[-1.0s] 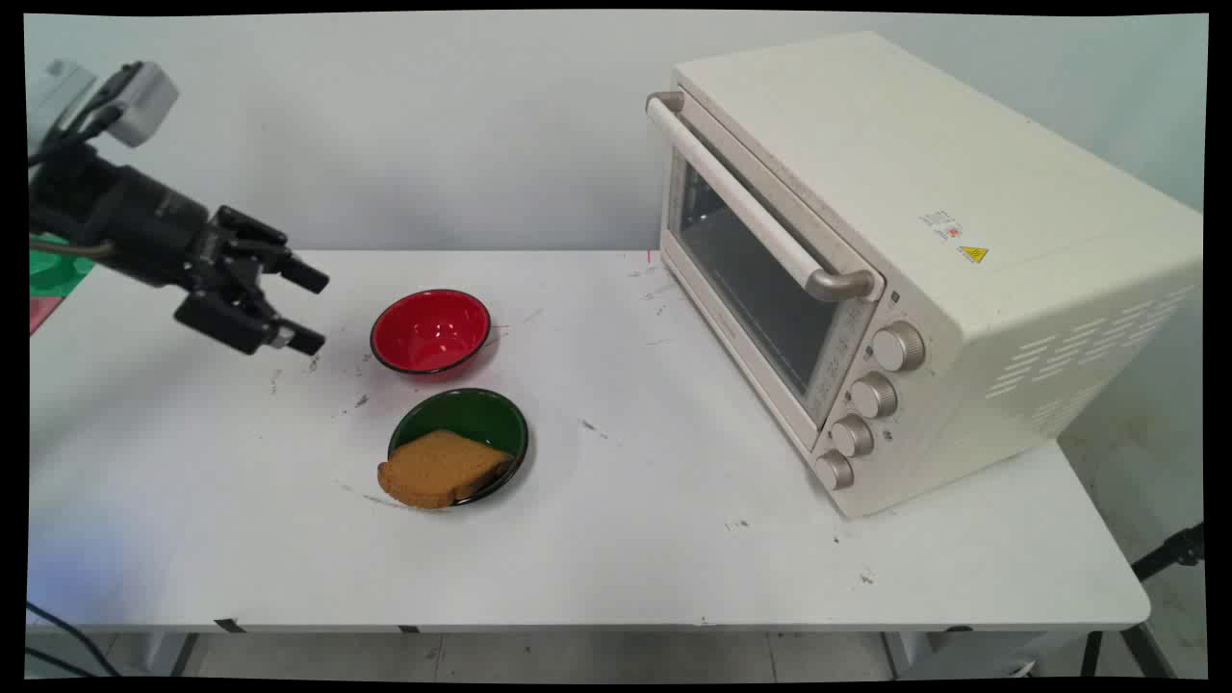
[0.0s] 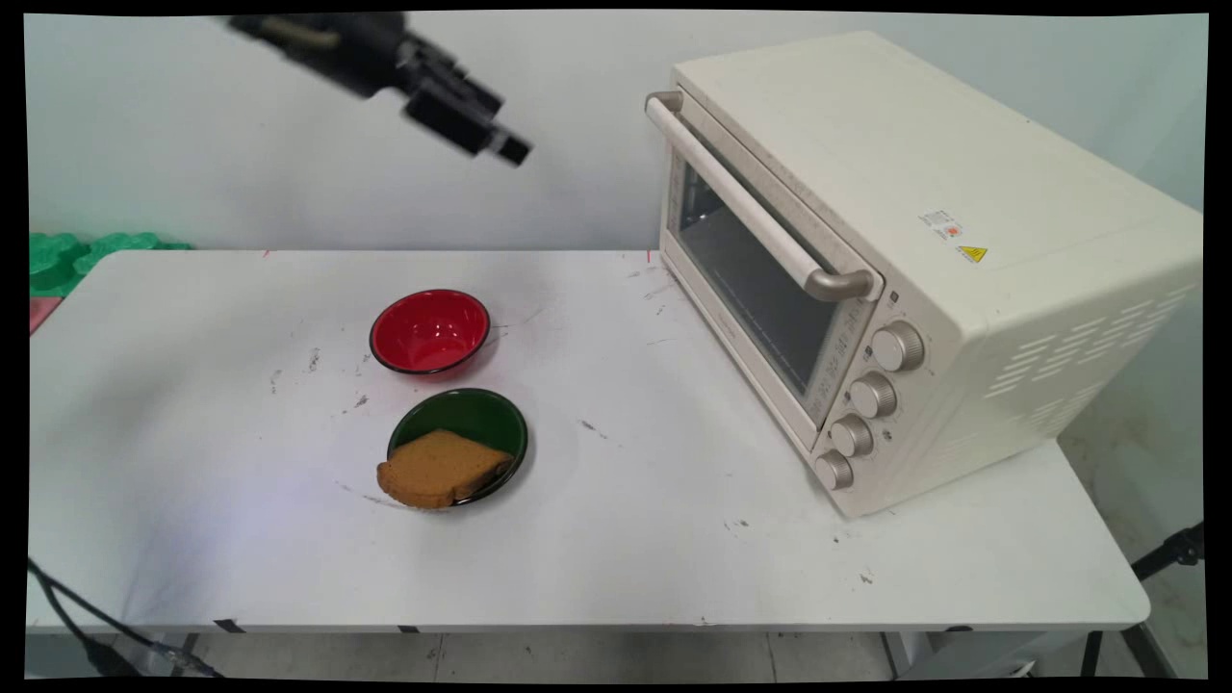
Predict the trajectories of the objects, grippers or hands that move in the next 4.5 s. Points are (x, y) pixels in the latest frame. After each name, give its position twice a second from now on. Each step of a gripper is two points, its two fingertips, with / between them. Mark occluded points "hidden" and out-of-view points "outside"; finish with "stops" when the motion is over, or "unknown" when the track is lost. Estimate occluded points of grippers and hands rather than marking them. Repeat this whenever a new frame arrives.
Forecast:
toaster oven glass door: (753, 254) (753, 254) (753, 254) (752, 255) (751, 256) (734, 261) (708, 275) (682, 296) (663, 315) (654, 327)
black robot gripper: (522, 158)/(527, 148) (627, 130)/(634, 120) (694, 130)/(696, 120) (723, 142)/(718, 133) (731, 165)/(723, 155) (705, 191)/(697, 181) (658, 221)/(651, 211) (609, 261)/(602, 251) (580, 302)/(575, 292) (568, 327)/(564, 318)

